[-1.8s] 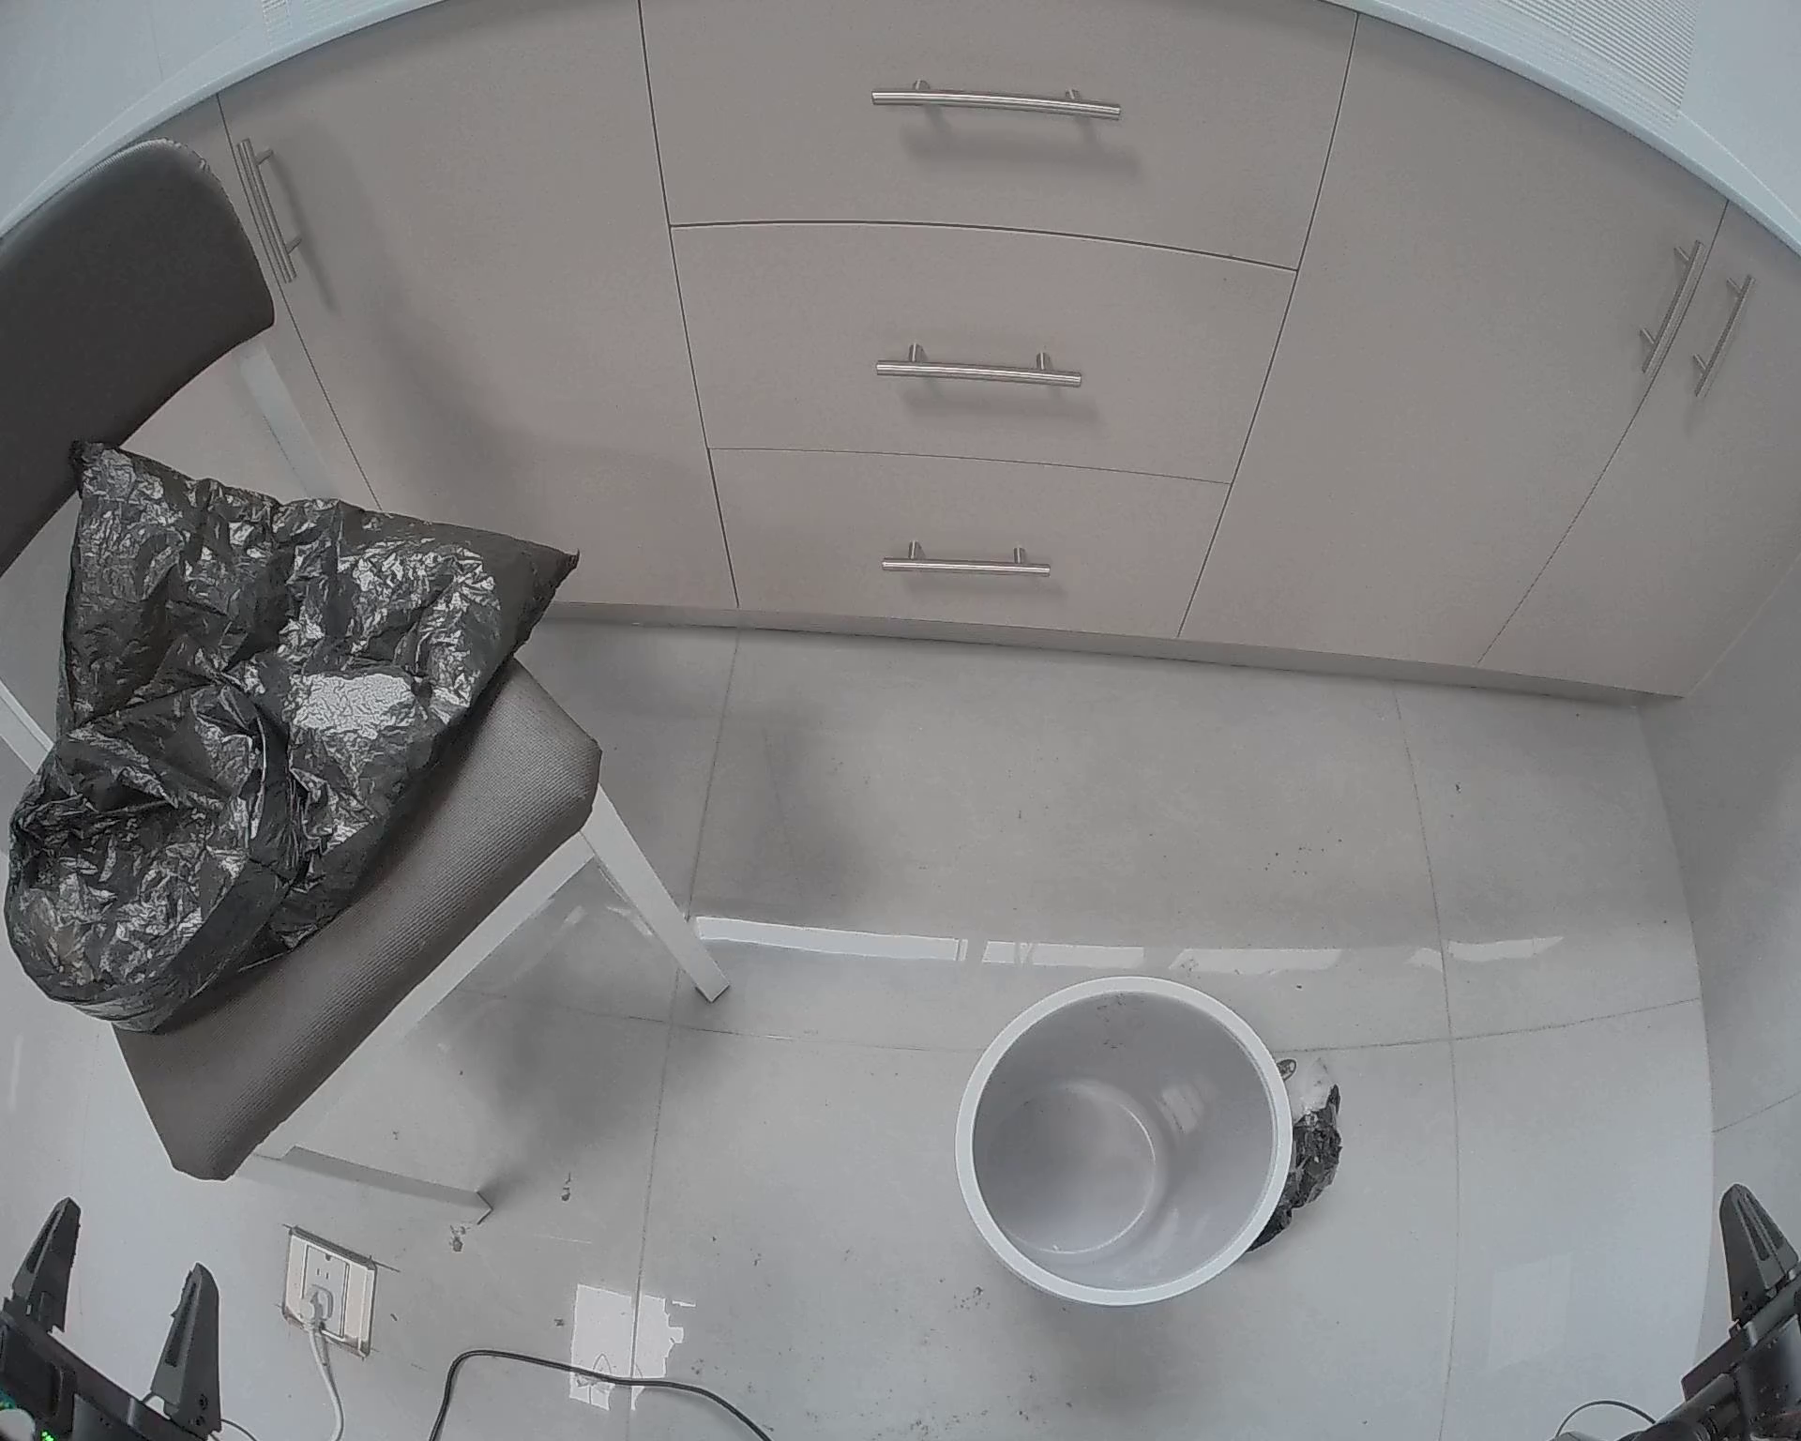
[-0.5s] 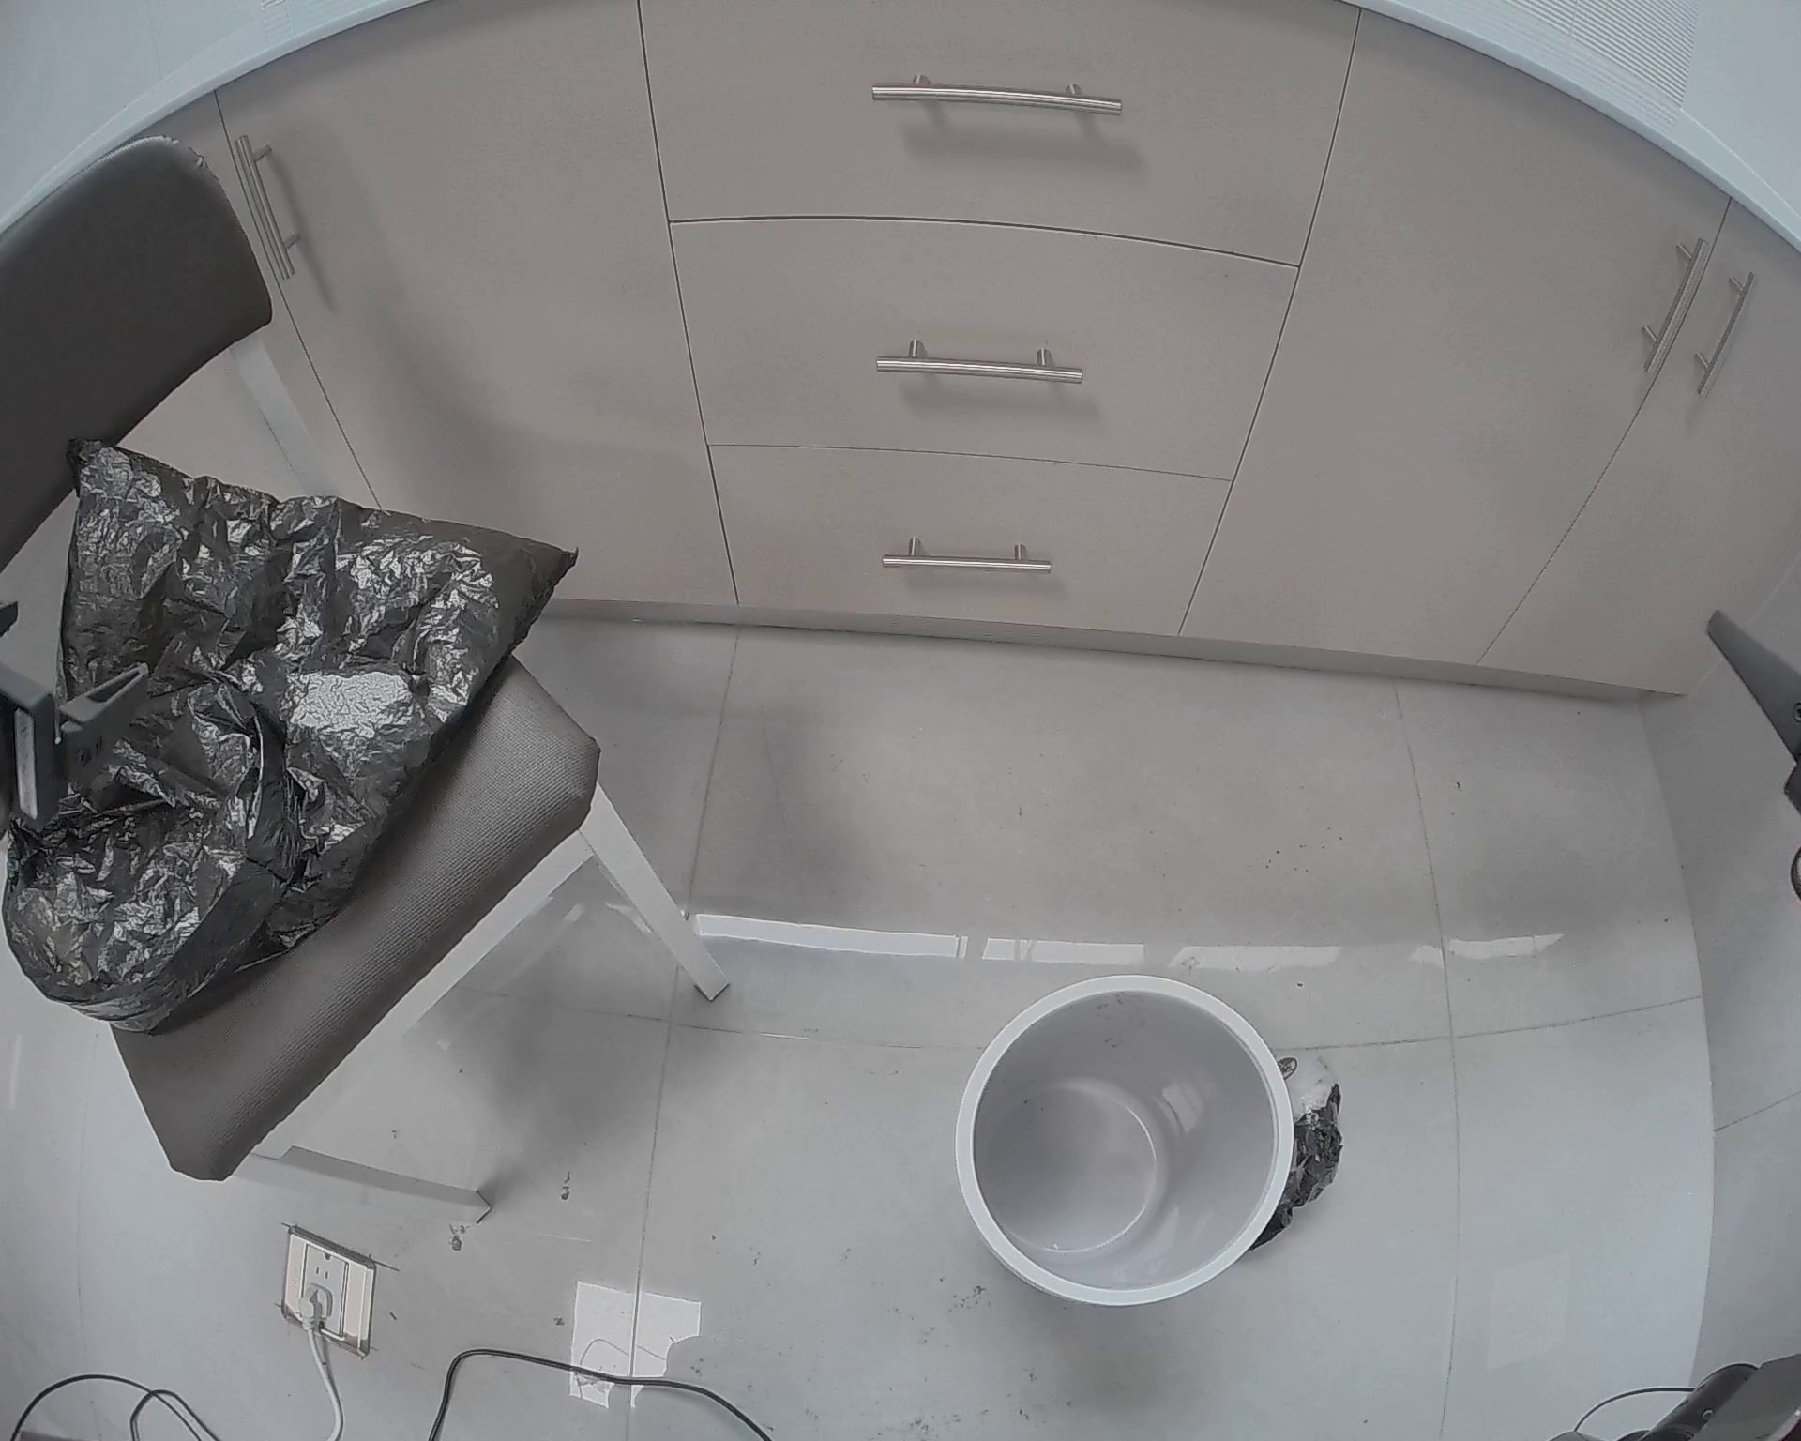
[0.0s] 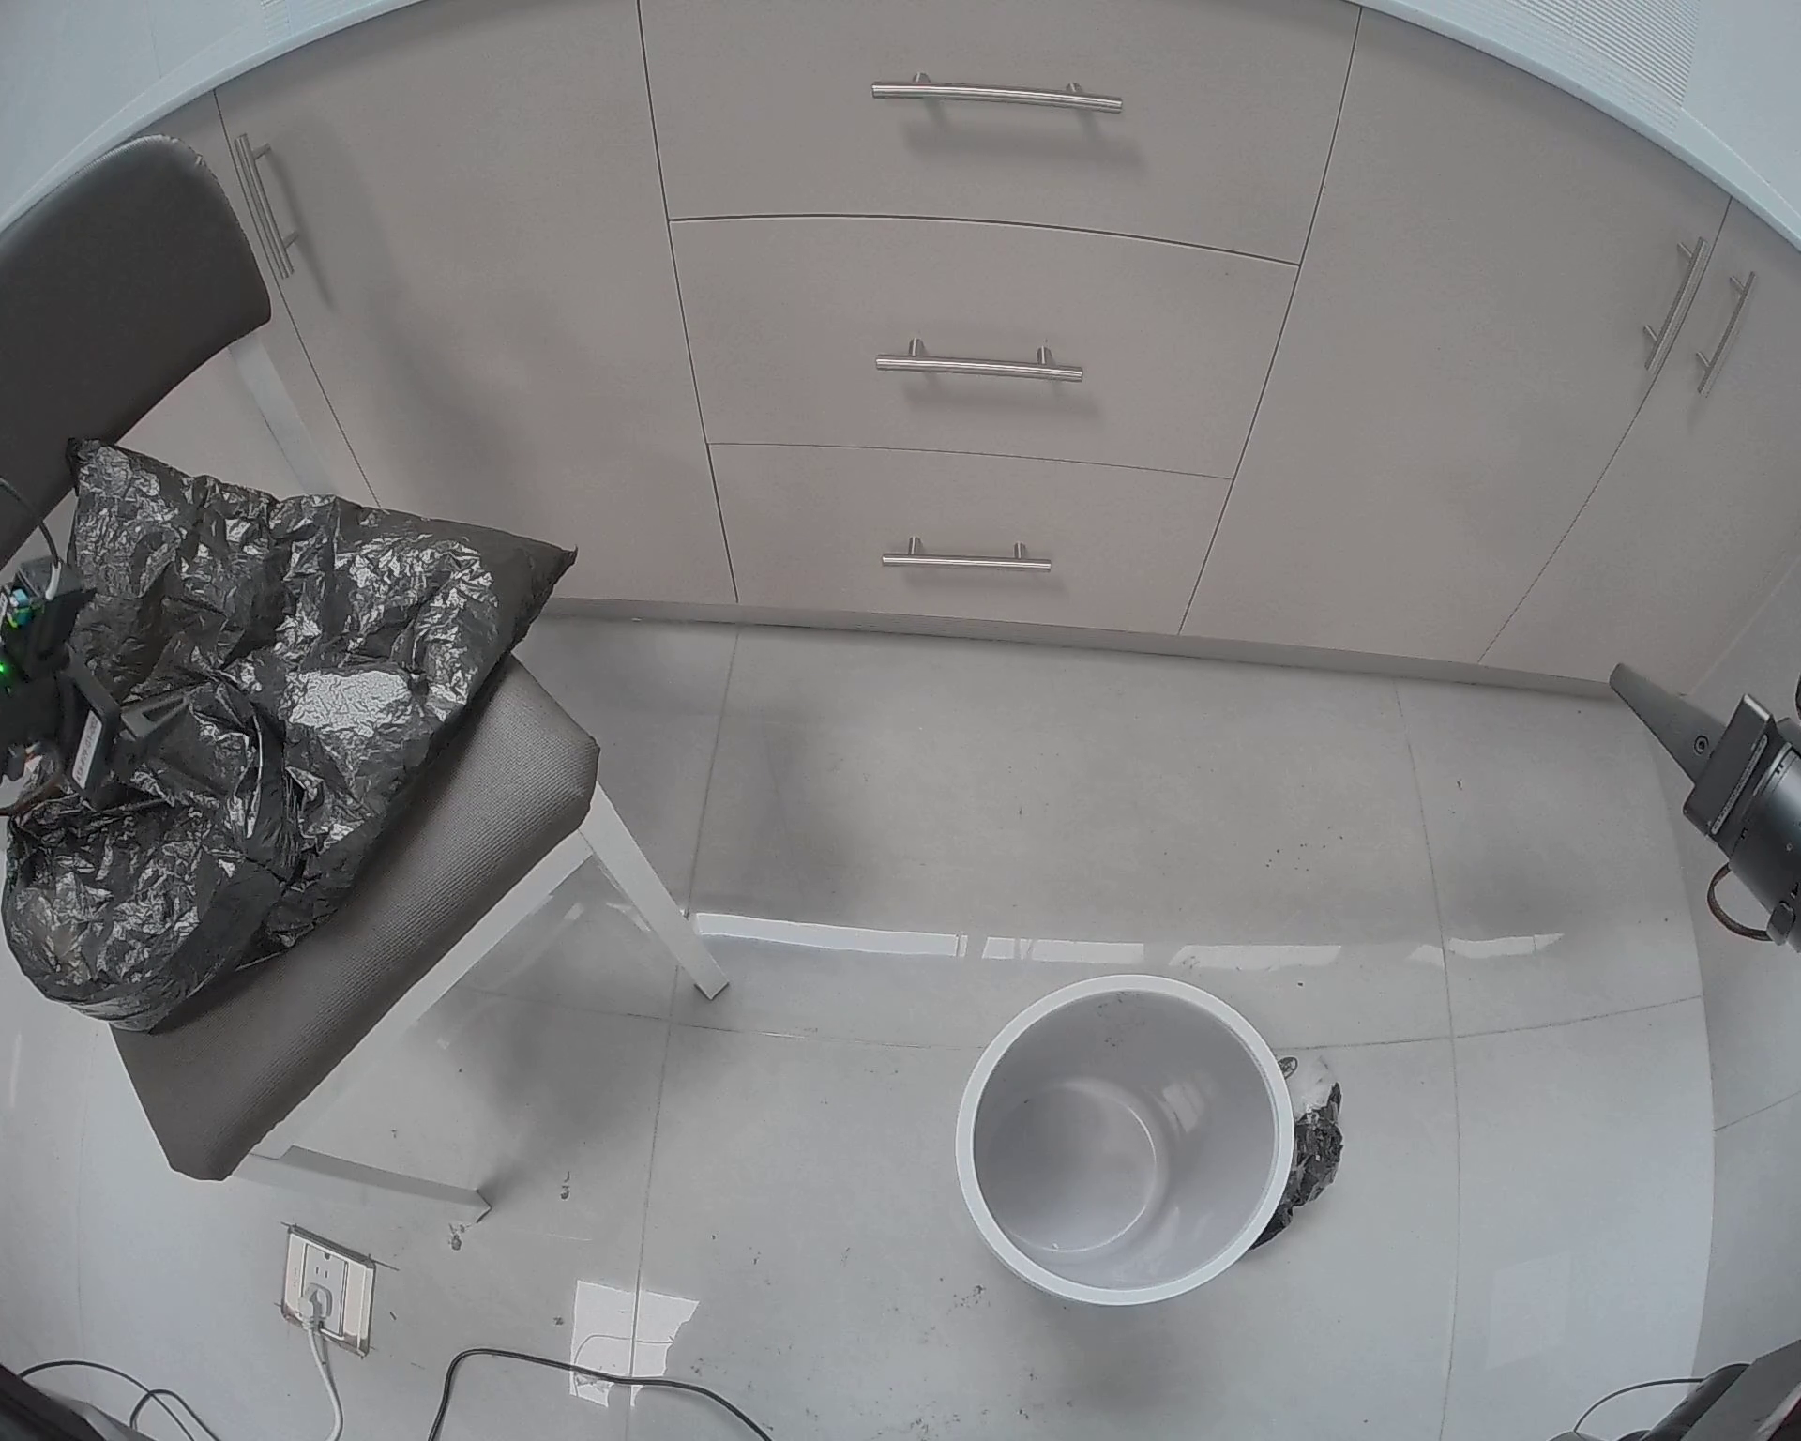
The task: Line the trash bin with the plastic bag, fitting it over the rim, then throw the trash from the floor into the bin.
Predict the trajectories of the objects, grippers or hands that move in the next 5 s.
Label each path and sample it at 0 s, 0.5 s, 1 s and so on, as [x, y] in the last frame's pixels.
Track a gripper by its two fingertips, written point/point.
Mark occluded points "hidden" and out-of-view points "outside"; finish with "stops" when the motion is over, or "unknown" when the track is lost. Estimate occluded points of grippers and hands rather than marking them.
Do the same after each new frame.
black plastic bag: [253, 709] [253, 709] [253, 709] [253, 709] [253, 709] [253, 709] [253, 707] [244, 695] [234, 661] [324, 577] [698, 493]
robot's left gripper: [95, 606]/[183, 708] [139, 631]/[216, 759] [197, 605]/[269, 738] [188, 634]/[257, 770] [228, 631]/[288, 773] [250, 648]/[310, 784] [301, 733]/[304, 742] [287, 692]/[292, 699] [206, 535]/[213, 535] [258, 443]/[264, 434] [511, 283]/[518, 269]
robot's right gripper: [1623, 667]/[1625, 669] [1606, 682]/[1608, 684] [1603, 681]/[1605, 683] [1597, 683]/[1599, 685] [1592, 688]/[1593, 690] [1592, 687]/[1593, 689] [1593, 683]/[1595, 685] [1596, 680]/[1597, 682] [1590, 684]/[1592, 686] [1567, 712]/[1569, 713] [1487, 848]/[1495, 849]

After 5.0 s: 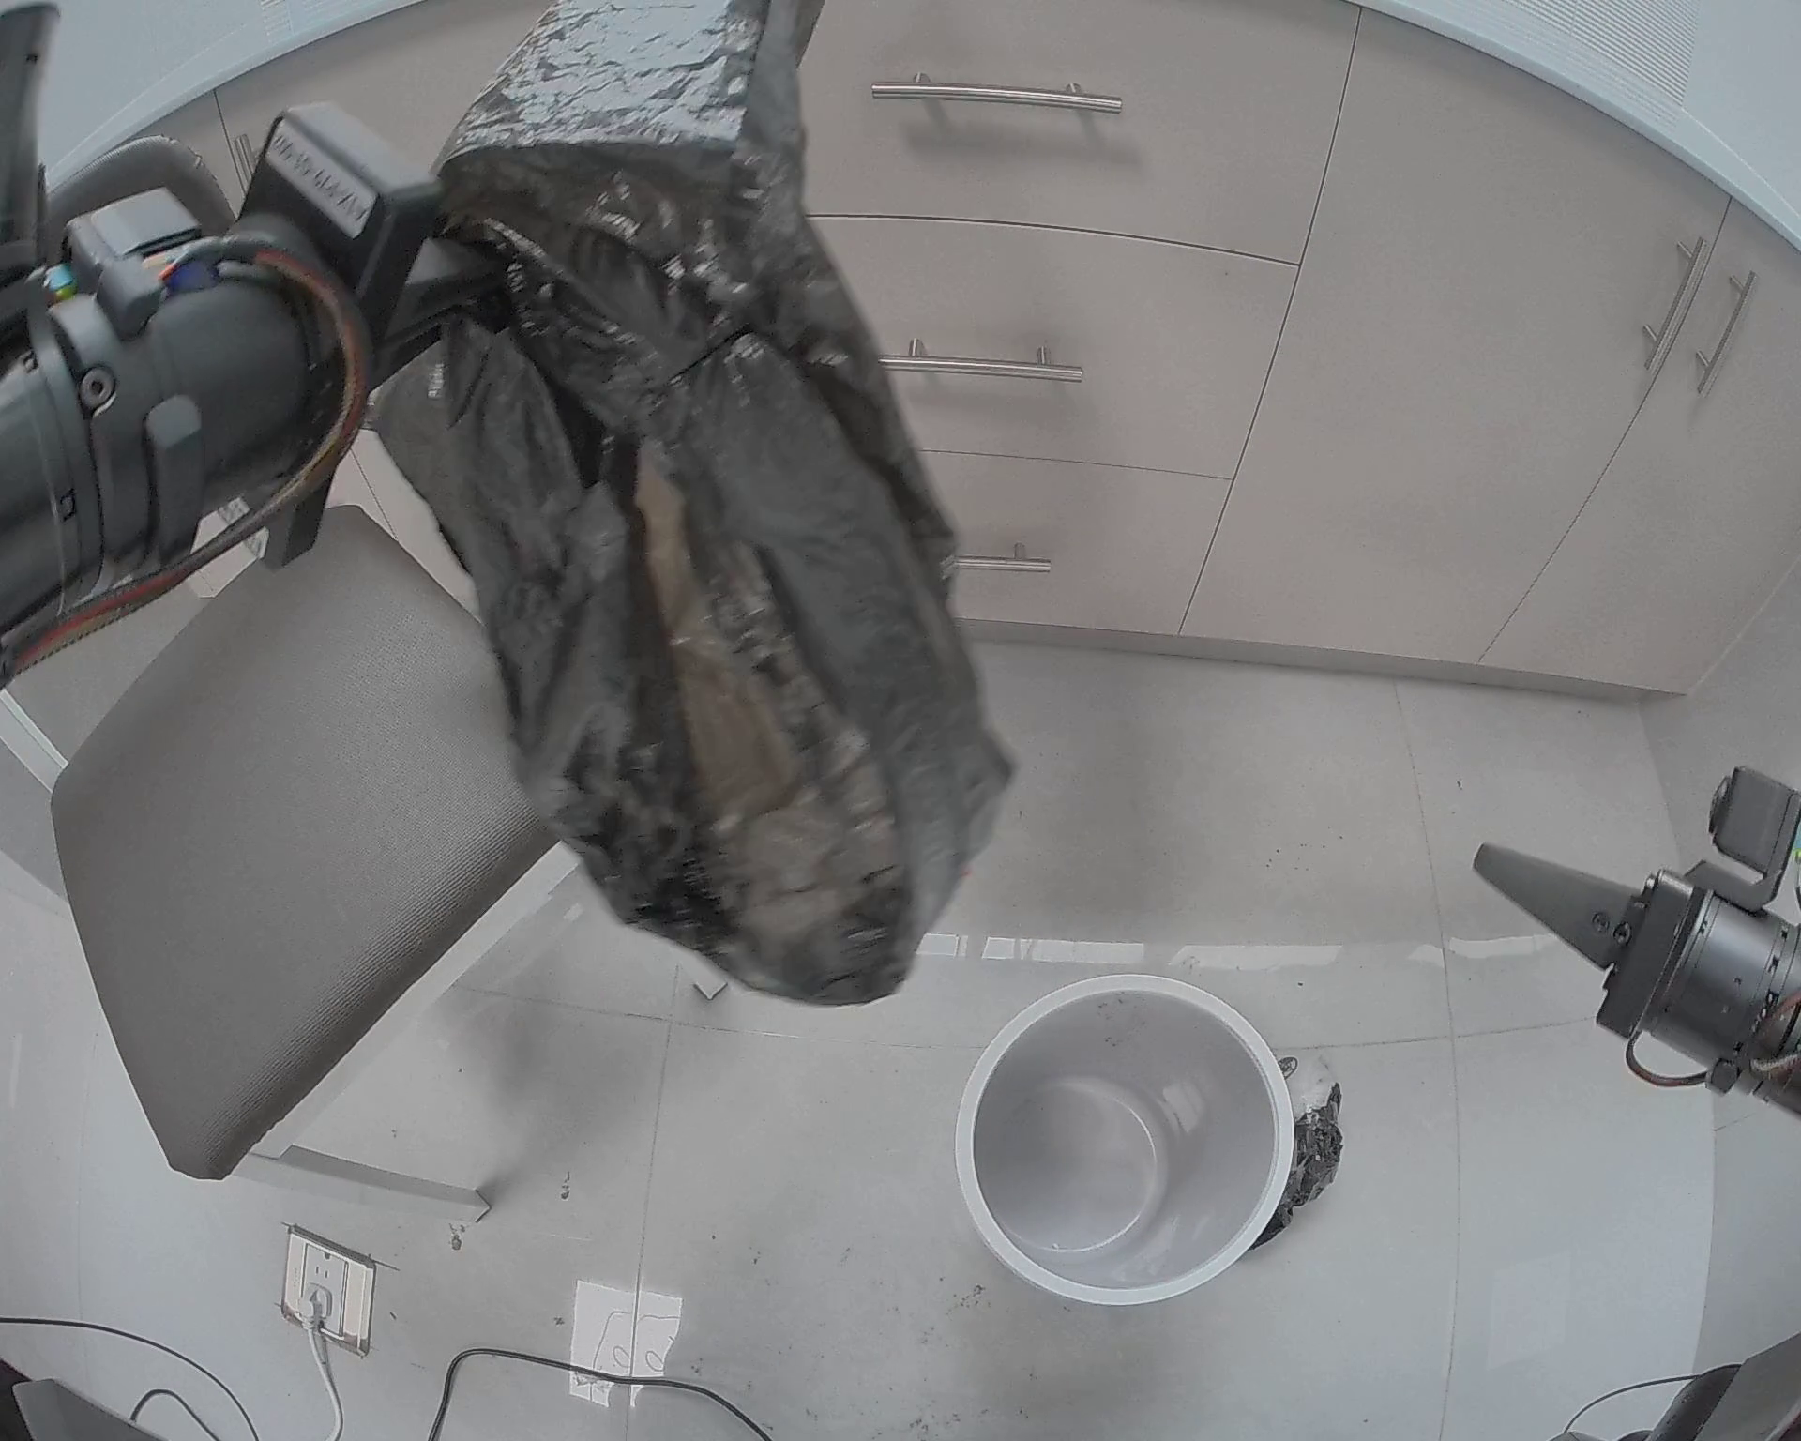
black plastic bag: [698, 493] [971, 493] [994, 516] [1009, 531] [1005, 531] [1080, 611] [1182, 712] [1256, 790] [1310, 857] [1371, 899] [1381, 934]
robot's left gripper: [511, 283]/[518, 269] [848, 324]/[861, 311] [906, 368]/[919, 355] [907, 375]/[920, 363] [911, 401]/[924, 390] [956, 497]/[970, 487] [1008, 598]/[1022, 591] [1082, 692]/[1095, 687] [1138, 763]/[1151, 758] [1173, 794]/[1186, 789] [1192, 877]/[1204, 874]
robot's right gripper: [1487, 848]/[1495, 849] [1321, 1069]/[1418, 971] [1115, 947]/[1266, 878] [1074, 894]/[1238, 848] [1043, 843]/[1197, 818] [1227, 790]/[1234, 789] [1415, 882]/[1420, 880] [1504, 950]/[1508, 948] [1514, 1023]/[1518, 1020] [1609, 1012]/[1613, 1009] [1602, 1021]/[1606, 1019]

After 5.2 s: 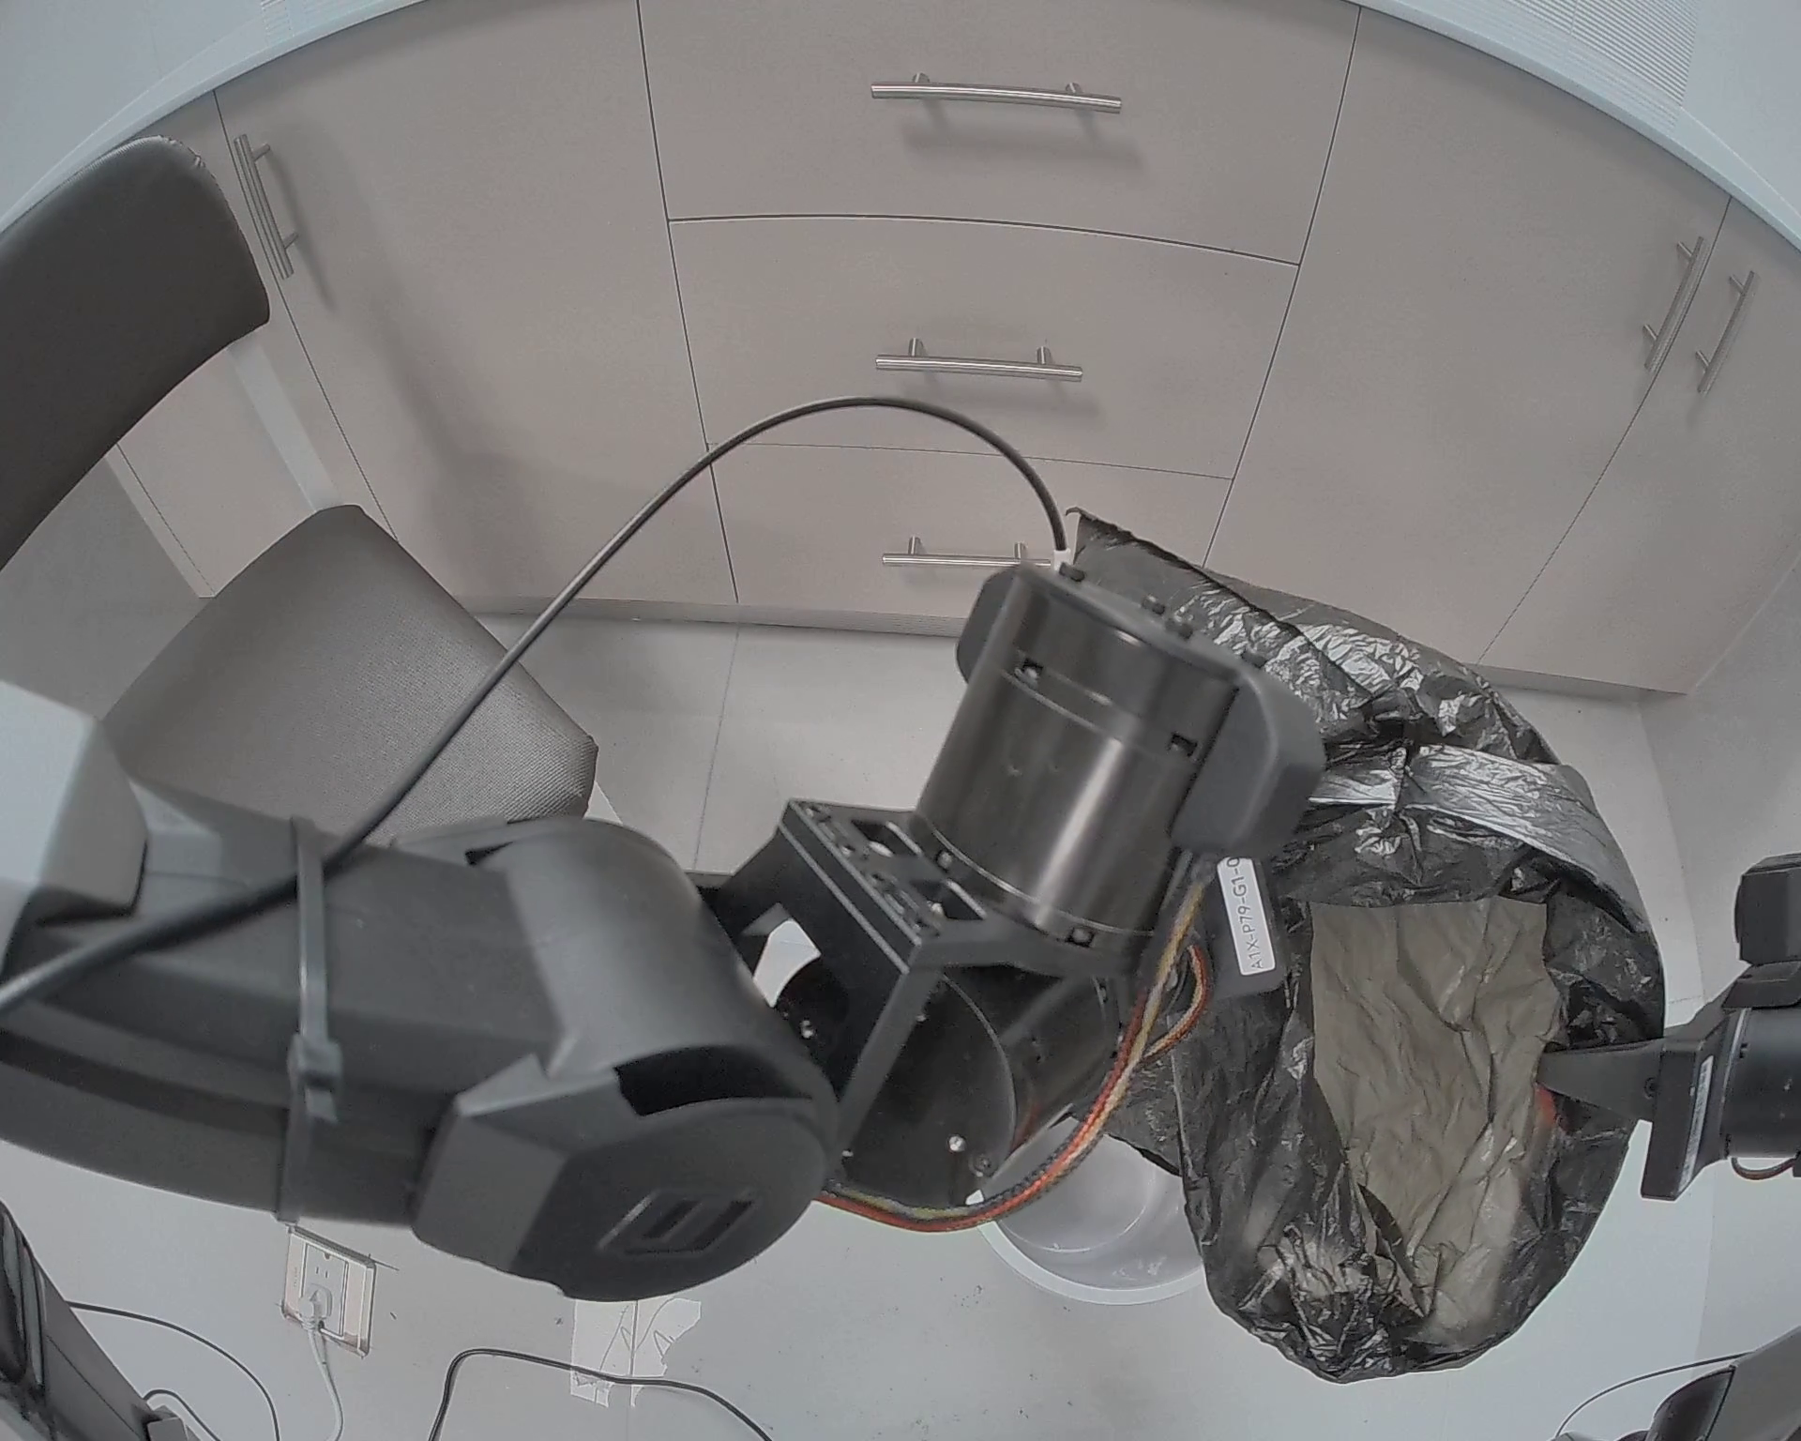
black plastic bag: [1368, 948] [1281, 995] [1193, 1041] [1131, 1072] [1123, 1098] [1123, 1106] [1120, 1103] [1129, 1106] [1122, 1101] stops
robot's left gripper: [1173, 896]/[1185, 893] [1092, 969]/[1103, 967] [1043, 1056]/[1053, 1054] [1005, 1117]/[1015, 1116] [977, 1155]/[986, 1154] [962, 1168]/[971, 1168] [947, 1170]/[956, 1169] [973, 1164]/[982, 1163] stops
robot's right gripper: [1549, 1056]/[1554, 1053] [1406, 1127]/[1412, 1125] [1342, 1154]/[1348, 1152] [1296, 1148]/[1302, 1146] [1301, 1147]/[1306, 1147] [1307, 1107]/[1313, 1107] [1285, 1099]/[1290, 1098] [1293, 1069]/[1298, 1068] [1285, 1078]/[1291, 1077] [1284, 1081]/[1290, 1080] [1288, 1054]/[1293, 1053]

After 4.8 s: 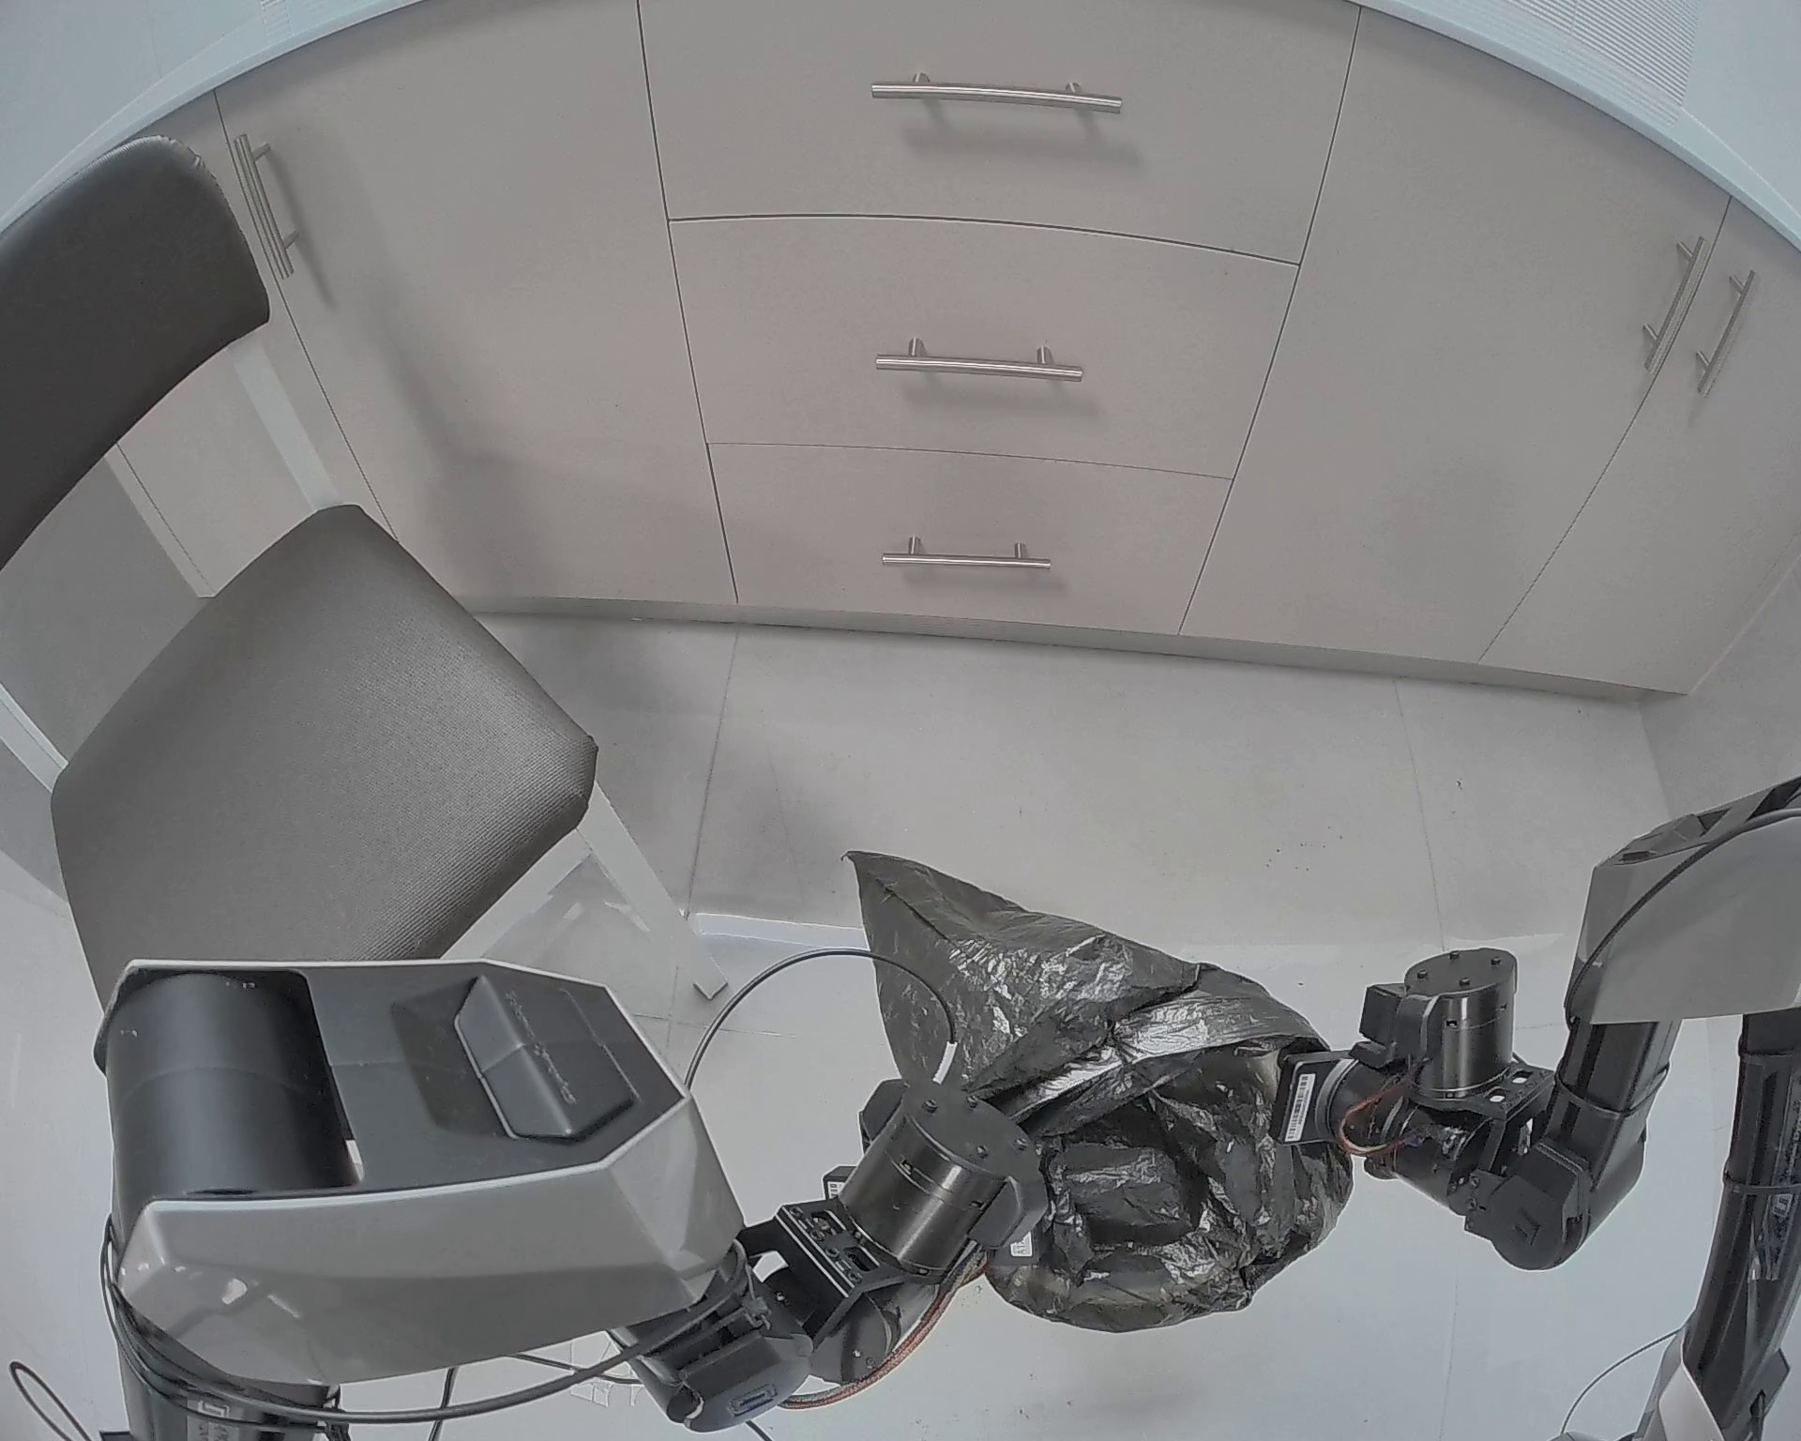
robot's right gripper: [1286, 1049]/[1291, 1048] [1290, 1112]/[1295, 1111] [1261, 1135]/[1360, 1099] [1229, 1061]/[1350, 1020] [1123, 836]/[1261, 812] [922, 789]/[1079, 768] [938, 941]/[1085, 916] [1016, 997]/[1150, 977] [1059, 1026]/[1183, 1018] [1068, 1071]/[1187, 1069] [1059, 1091]/[1179, 1089]

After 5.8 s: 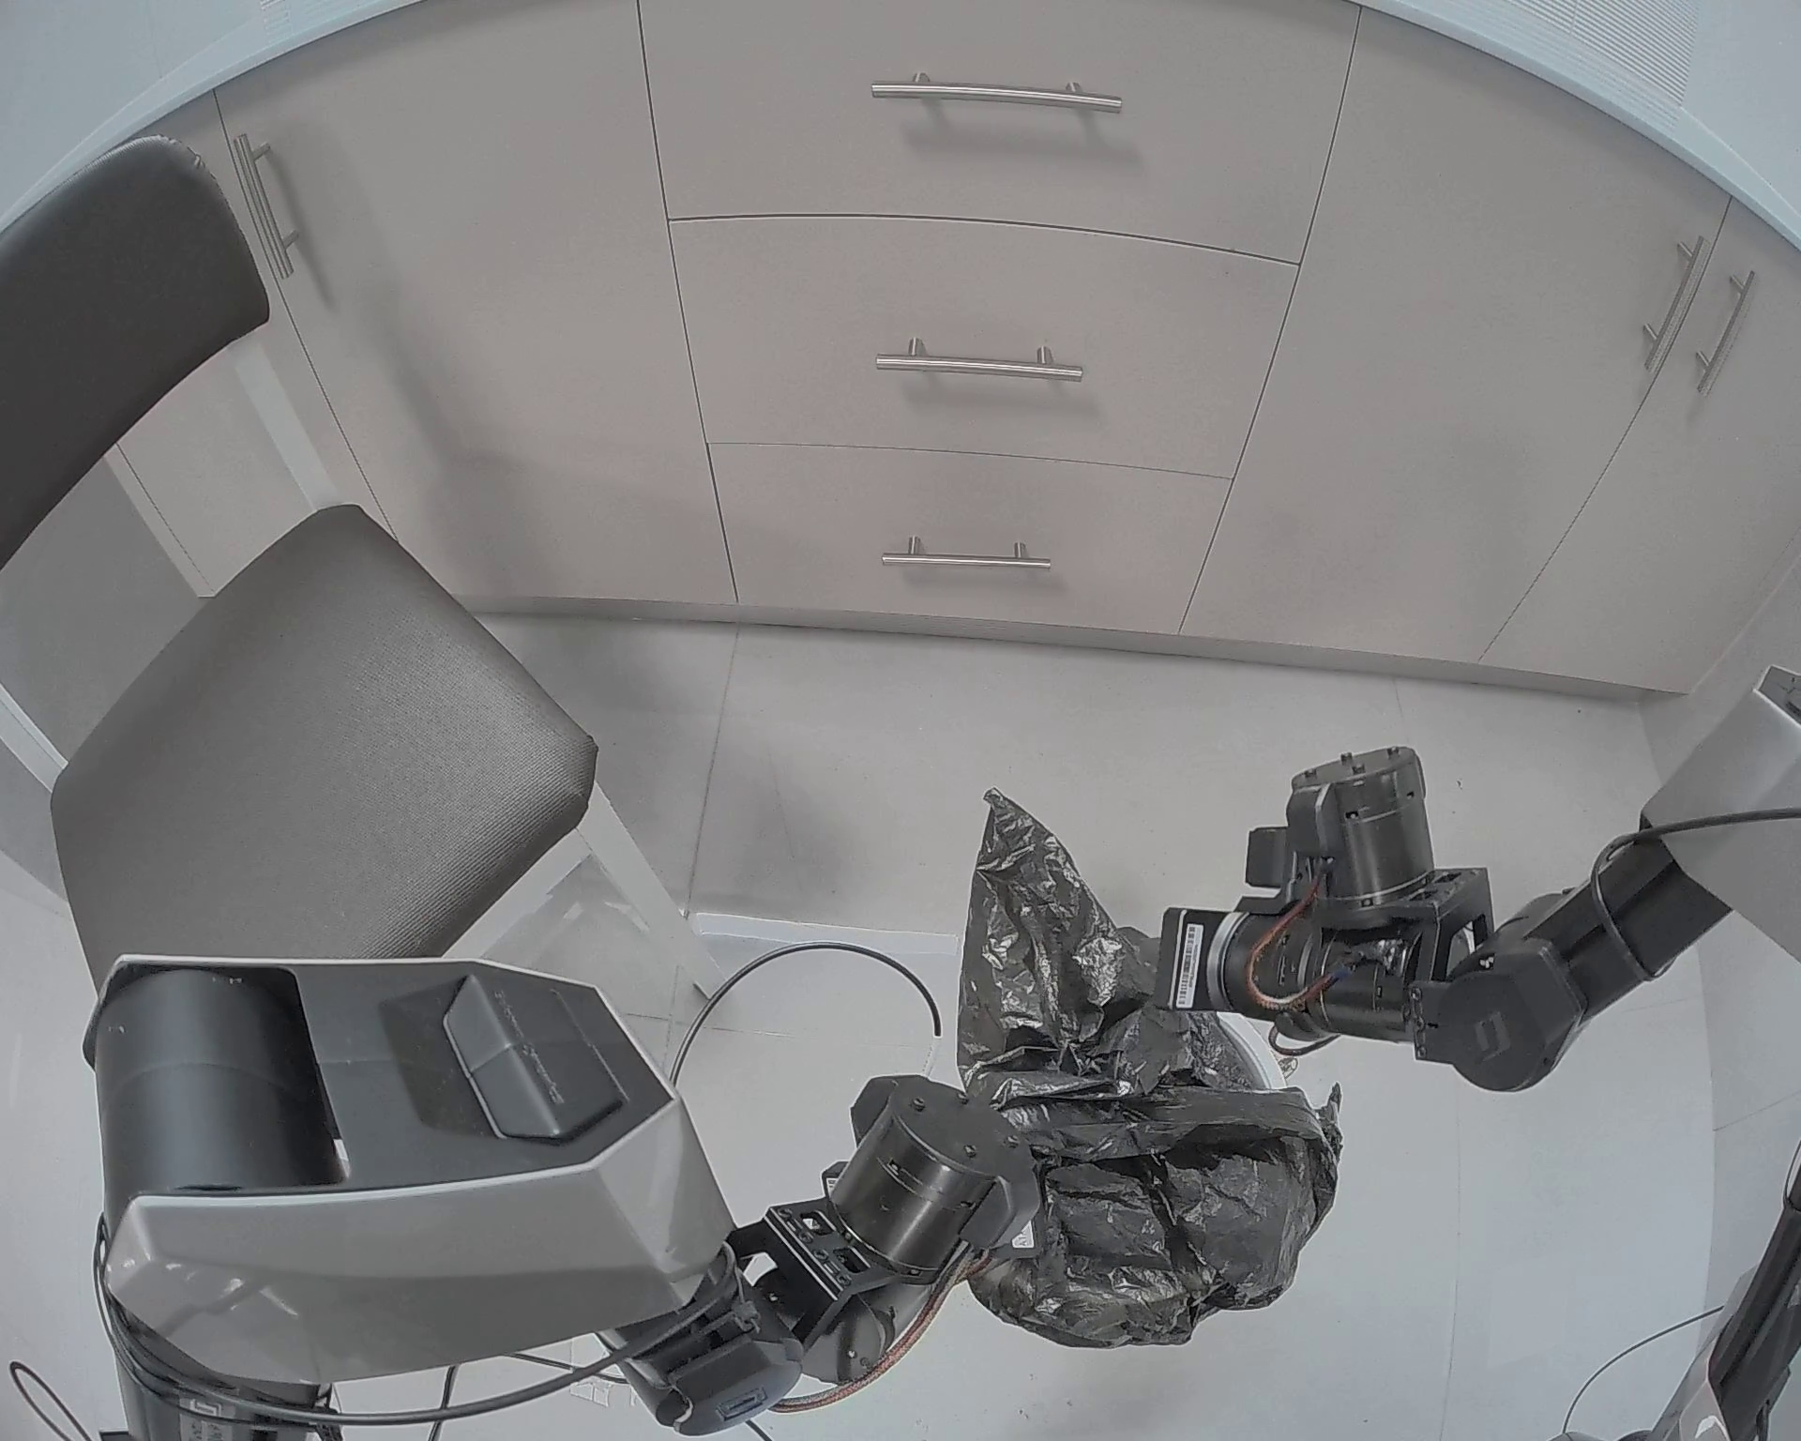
robot's right gripper: [1146, 940]/[1152, 941] [1118, 827]/[1124, 827] [1045, 781]/[1121, 783] [987, 807]/[1121, 803] [960, 859]/[1092, 847] [1014, 853]/[1021, 853] [1042, 914]/[1048, 914] [1073, 958]/[1079, 957] [1025, 898]/[1158, 892] [986, 869]/[1119, 860] [1002, 872]/[1071, 865]

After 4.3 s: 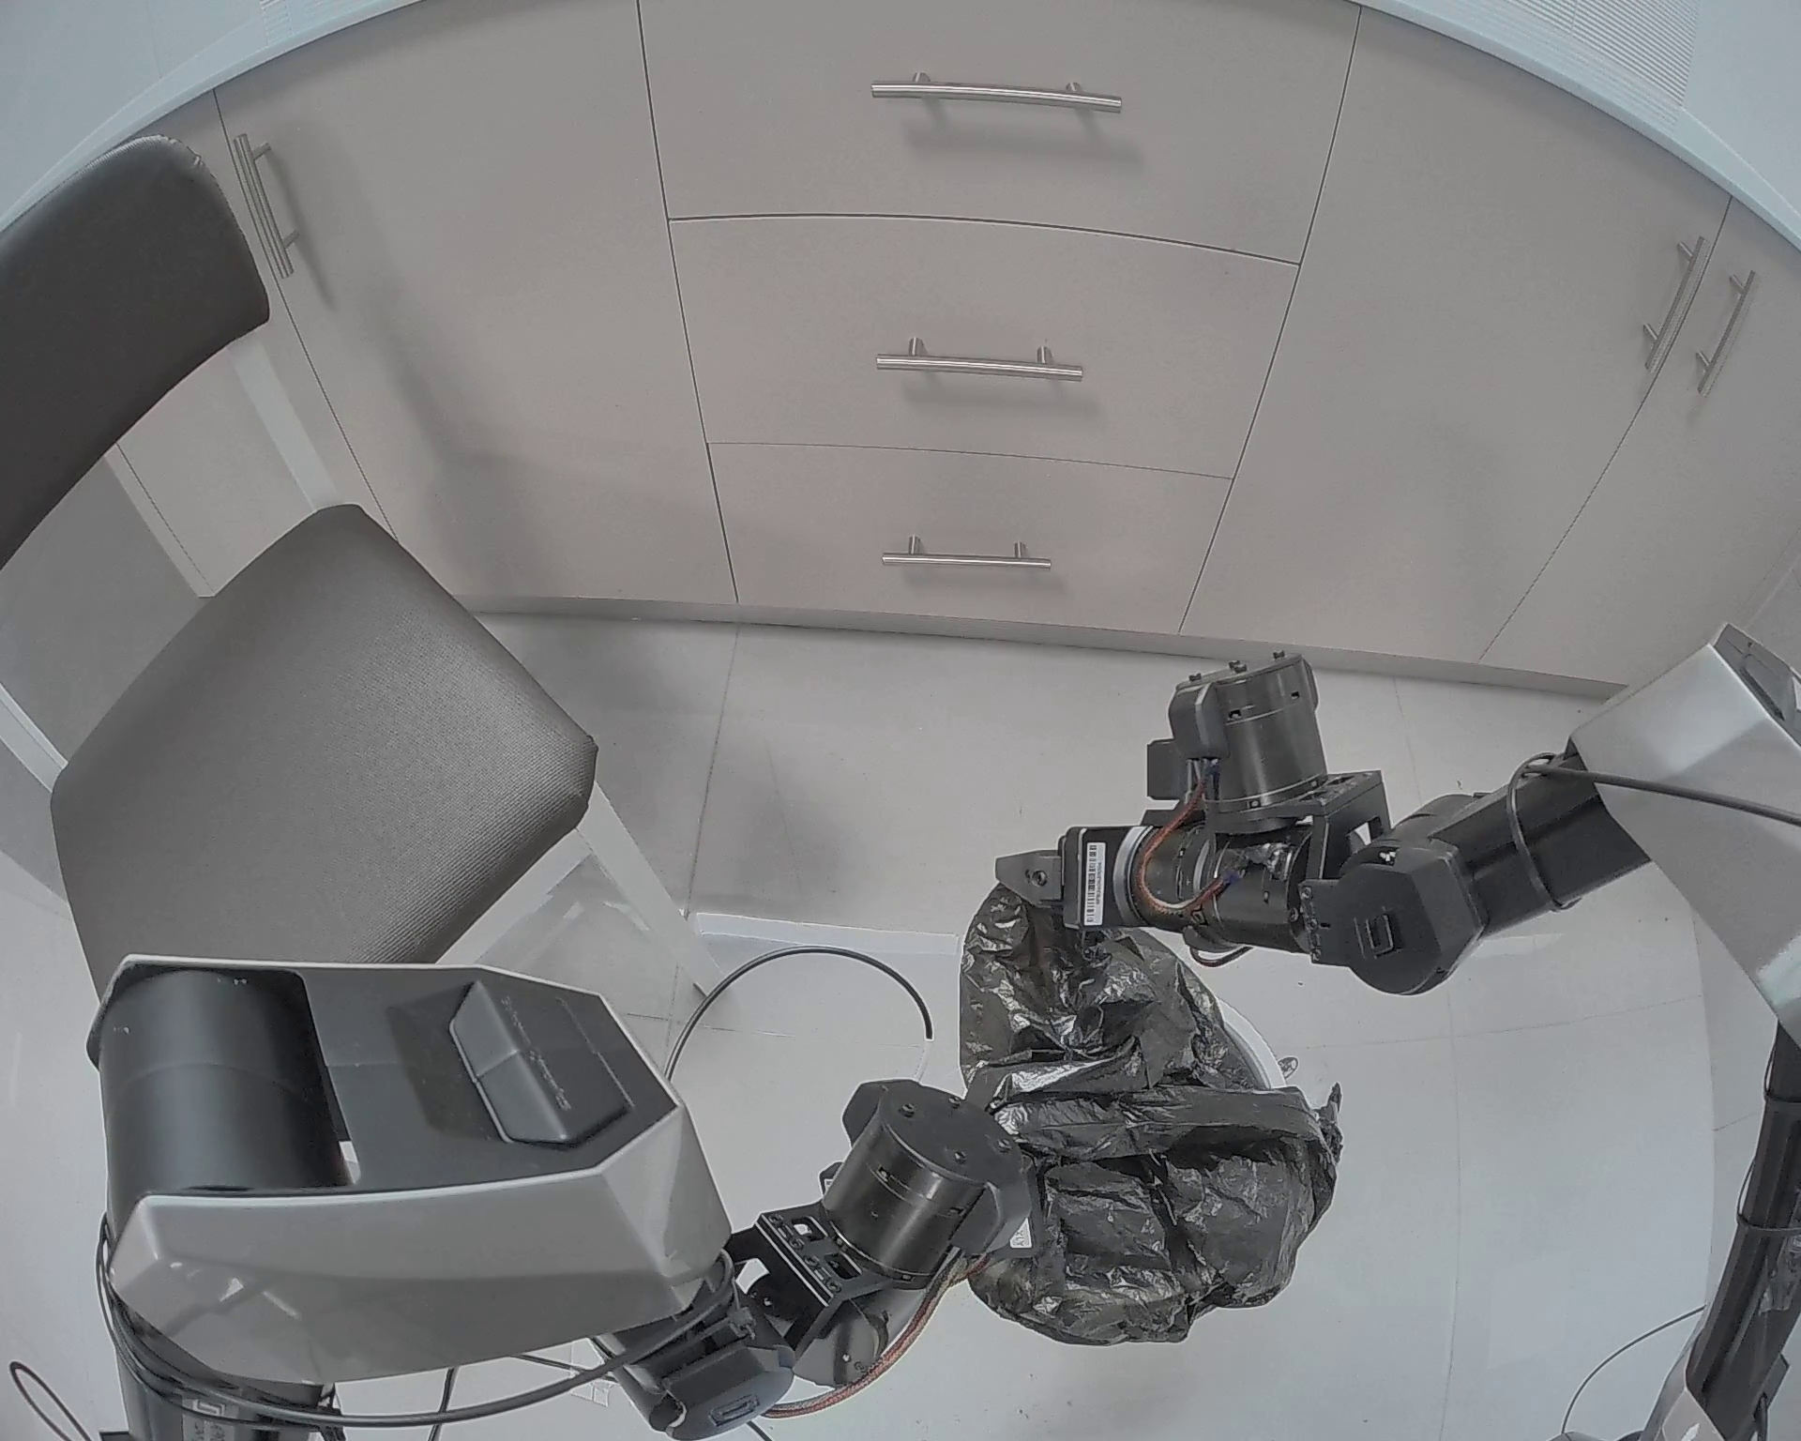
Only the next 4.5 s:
black plastic bag: [1137, 1120] [1137, 1120] [1140, 1125] [1143, 1137] [1143, 1162] [1142, 1172] stops
robot's right gripper: [1006, 860]/[1141, 854] [973, 874]/[1103, 861] [1032, 883]/[1038, 883] [1072, 970]/[1077, 969] [1103, 1052]/[1108, 1051] [1121, 1047]/[1126, 1047] [1132, 1070]/[1136, 1070] [1166, 1078]/[1171, 1078] [1170, 1054]/[1186, 1054] [1131, 1006]/[1248, 1003]

